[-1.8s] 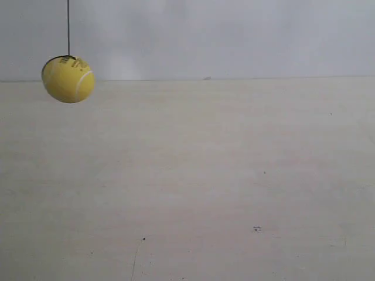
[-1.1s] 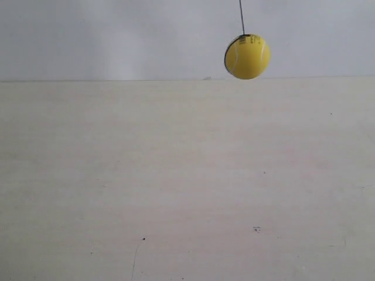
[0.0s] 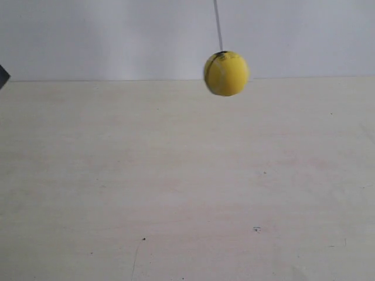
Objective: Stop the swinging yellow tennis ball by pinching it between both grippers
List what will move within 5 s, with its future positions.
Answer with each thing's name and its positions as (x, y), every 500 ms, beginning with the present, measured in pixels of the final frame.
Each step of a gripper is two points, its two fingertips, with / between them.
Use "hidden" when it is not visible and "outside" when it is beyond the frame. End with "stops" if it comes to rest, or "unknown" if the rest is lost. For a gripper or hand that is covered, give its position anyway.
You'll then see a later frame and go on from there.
yellow tennis ball: (226, 73) (138, 78) (72, 83) (101, 83) (129, 83) (154, 82) (155, 84) (157, 90) (159, 87) (161, 89) (162, 93)
robot's left gripper: outside/(1, 67) (67, 99)/(68, 100) (105, 107)/(106, 108) (123, 98)/(124, 99) (131, 105)/(133, 107) (131, 105)/(133, 107) (131, 105)/(133, 107) (132, 96)/(133, 97) (132, 90)/(133, 92) (136, 88)/(138, 90) (137, 89)/(138, 90)
robot's right gripper: outside (272, 85)/(272, 85) (216, 99)/(216, 99) (195, 88)/(195, 88) (192, 88)/(192, 88) (192, 88)/(192, 88) (188, 86)/(188, 86) (187, 86)/(187, 86) (185, 83)/(185, 83) stops

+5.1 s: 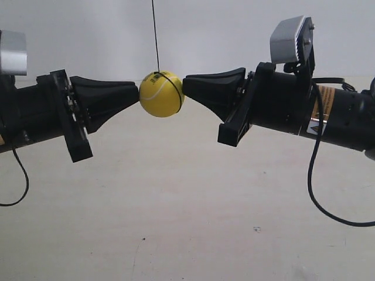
yellow tennis ball: (162, 94) (162, 99) (162, 95) (163, 96) (163, 96) (163, 96) (163, 96) (162, 102) (161, 111) (162, 112) (162, 103)
robot's left gripper: (138, 91)/(139, 93) (140, 99)/(141, 100) (143, 109)/(144, 111) (142, 106)/(143, 108) (141, 101)/(142, 103) (141, 101)/(142, 103) (141, 101)/(142, 103) (136, 97)/(137, 99) (89, 115)/(91, 115) (115, 103)/(116, 104) (140, 101)/(141, 102)
robot's right gripper: (185, 83)/(185, 83) (186, 91)/(186, 91) (186, 92)/(186, 92) (185, 93)/(185, 93) (185, 93)/(185, 93) (185, 93)/(185, 93) (185, 93)/(185, 93) (198, 95)/(198, 95) (243, 98)/(243, 98) (229, 91)/(229, 91) (196, 92)/(196, 92)

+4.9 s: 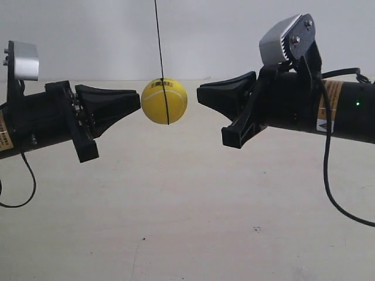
yellow tennis ball: (164, 101) (152, 112) (140, 122) (142, 115) (146, 110) (150, 111) (152, 117) (158, 118) (160, 119) (156, 115) (161, 133)
robot's left gripper: (138, 99)/(140, 100) (142, 105)/(143, 107) (130, 98)/(131, 100) (119, 111)/(119, 112) (117, 107)/(117, 109) (118, 108)/(119, 109) (134, 112)/(135, 114) (138, 117)/(139, 119) (140, 119)/(141, 121) (133, 111)/(134, 112) (113, 108)/(115, 109)
robot's right gripper: (199, 93)/(199, 93) (168, 107)/(168, 107) (165, 113)/(165, 113) (165, 113)/(165, 113) (165, 113)/(165, 113) (168, 115)/(168, 115) (173, 114)/(173, 114) (178, 112)/(178, 112) (178, 112)/(178, 112) (182, 112)/(182, 112) (206, 102)/(206, 102)

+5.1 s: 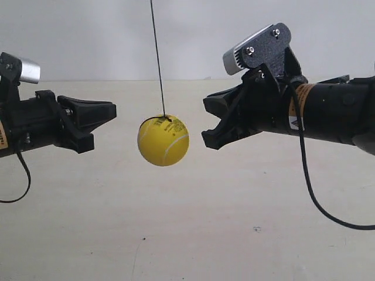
yellow tennis ball: (163, 140) (155, 118) (154, 136) (159, 127) (158, 129) (144, 152) (157, 144) (155, 137) (159, 137) (159, 143) (161, 148)
robot's left gripper: (115, 109)/(116, 110) (132, 109)/(133, 111) (136, 113)/(137, 115) (129, 114)/(130, 116) (125, 118)/(126, 120) (134, 126)/(135, 127) (123, 122)/(124, 124) (125, 128)/(126, 130) (126, 129)/(127, 131) (139, 137)/(140, 139) (144, 139)/(144, 141)
robot's right gripper: (208, 103)/(208, 103) (193, 99)/(193, 99) (177, 110)/(177, 110) (184, 105)/(184, 105) (178, 110)/(178, 110) (175, 114)/(175, 114) (175, 114)/(175, 114) (191, 100)/(191, 100) (180, 123)/(180, 123) stops

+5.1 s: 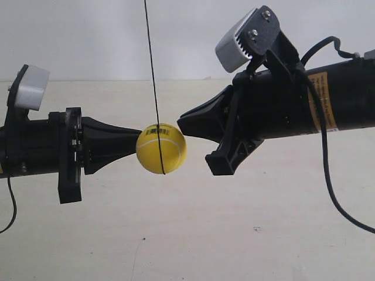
yellow tennis ball: (161, 149) (163, 150) (160, 146) (157, 142) (153, 139) (150, 142) (164, 148) (157, 149) (157, 149) (157, 153) (157, 158)
robot's left gripper: (144, 139)/(144, 141) (144, 139)/(144, 141) (144, 139)/(144, 141) (143, 134)/(144, 136) (125, 124)/(126, 125) (114, 128)/(115, 129) (128, 137)/(129, 138) (128, 140)/(129, 141) (97, 131)/(99, 131) (78, 108)/(80, 108) outside
robot's right gripper: (181, 126)/(181, 126) (180, 126)/(180, 126) (180, 126)/(180, 126) (184, 124)/(184, 124) (217, 102)/(217, 102) (218, 103)/(218, 103) (188, 130)/(188, 130) (199, 123)/(199, 123) (228, 101)/(228, 101) (234, 75)/(234, 75) (330, 50)/(330, 50)

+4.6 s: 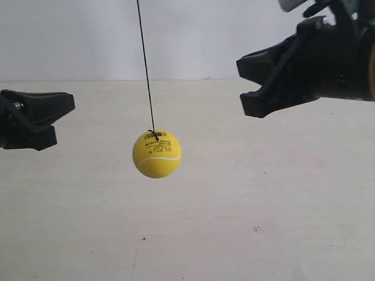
yellow tennis ball: (157, 154) (158, 159) (158, 164) (160, 167) (159, 170) (160, 176) (160, 182) (160, 187) (160, 191) (161, 193) (161, 196)
robot's left gripper: (66, 96)/(68, 97) outside outside outside outside outside outside outside stops
robot's right gripper: (244, 62)/(244, 62) (370, 30)/(370, 30) outside stops

